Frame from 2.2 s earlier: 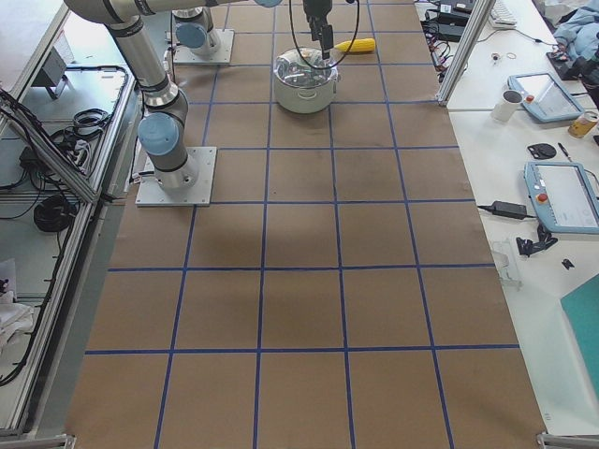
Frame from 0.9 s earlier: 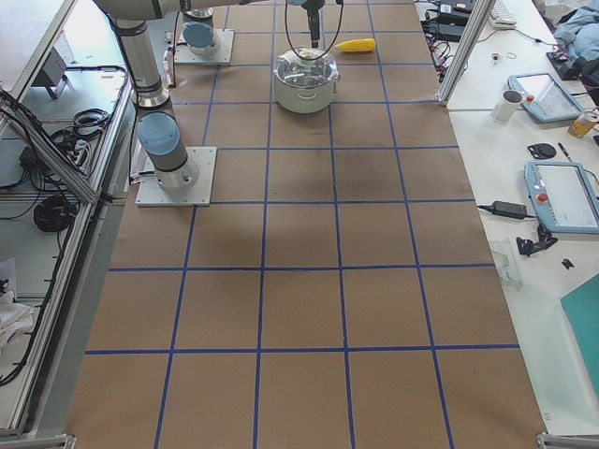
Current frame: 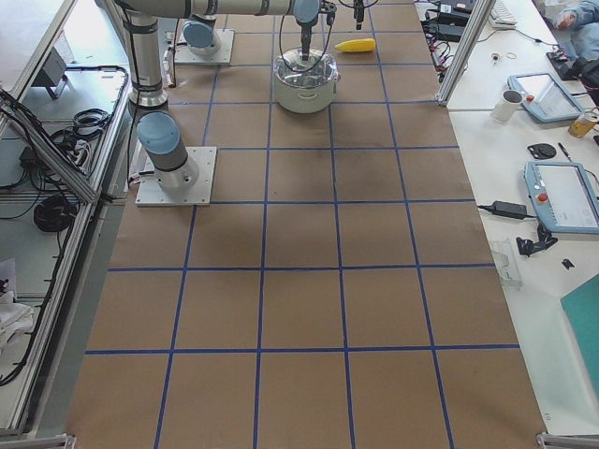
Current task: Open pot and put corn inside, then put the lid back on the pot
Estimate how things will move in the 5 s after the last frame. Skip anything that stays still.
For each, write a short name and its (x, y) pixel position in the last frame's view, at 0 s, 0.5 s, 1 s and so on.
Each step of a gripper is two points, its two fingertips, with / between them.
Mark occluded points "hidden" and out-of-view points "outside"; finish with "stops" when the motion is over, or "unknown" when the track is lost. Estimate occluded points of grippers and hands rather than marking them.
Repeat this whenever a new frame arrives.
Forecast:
glass pot lid: (305, 68) (305, 68) (305, 68) (313, 68) (326, 68) (335, 73) (337, 87) (340, 101) (340, 106) (340, 106) (336, 98)
yellow corn cob: (356, 45) (356, 45) (356, 45) (356, 36) (356, 20) (348, 16) (326, 32) (305, 48) (300, 60) (303, 70) (305, 76)
robot's left gripper: (354, 21)/(357, 31) (352, 34)/(354, 44) (349, 42)/(352, 52) (351, 44)/(353, 49) (352, 30)/(354, 35) (343, 14)/(346, 17) (322, 33)/(324, 37) (302, 52)/(304, 57) (298, 58)/(300, 63) (299, 62)/(301, 66) (299, 47)/(304, 61)
robot's right gripper: (306, 46)/(305, 60) (307, 49)/(306, 64) (308, 53)/(307, 64) (310, 53)/(309, 60) (324, 40)/(324, 49) (344, 66)/(345, 76) (346, 87)/(348, 97) stops

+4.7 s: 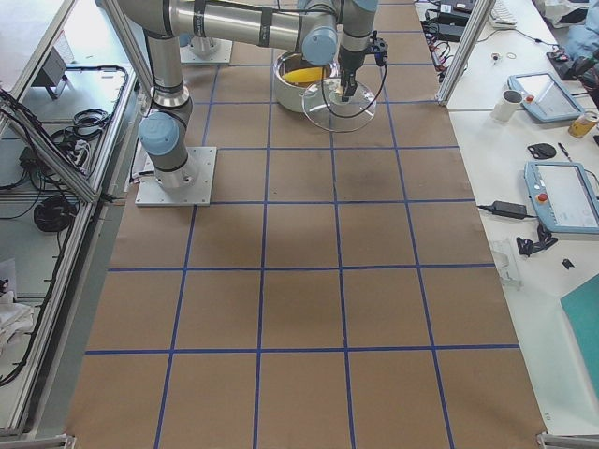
glass pot lid: (340, 106) (332, 91) (324, 77) (315, 65) (304, 59) (303, 60) (303, 62) (303, 64) stops
robot's left gripper: (299, 56)/(302, 66) (304, 37)/(310, 49) (317, 18)/(323, 30) (324, 8)/(328, 19) (326, 4)/(329, 15) outside/(325, 7) outside outside stops
robot's right gripper: (343, 89)/(345, 99) (342, 87)/(344, 98) (334, 70)/(334, 80) (317, 46)/(317, 55) (306, 45)/(305, 53) (306, 48)/(304, 56) (306, 50)/(305, 58) (307, 51)/(306, 59) stops

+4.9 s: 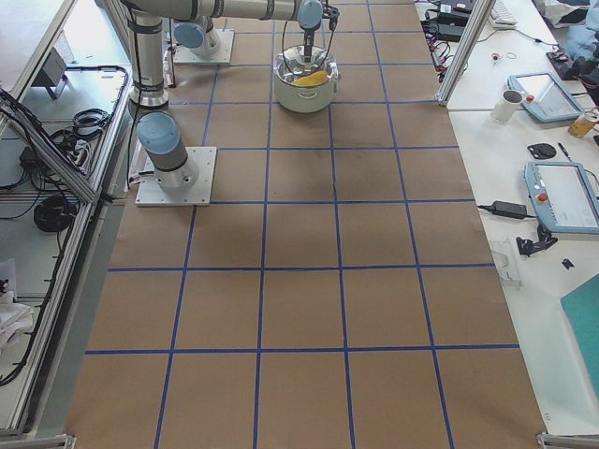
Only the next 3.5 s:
robot's right gripper: (309, 54)/(308, 62) (309, 55)/(308, 63) (314, 44)/(313, 60) (326, 48)/(329, 66) (316, 48)/(323, 65) stops

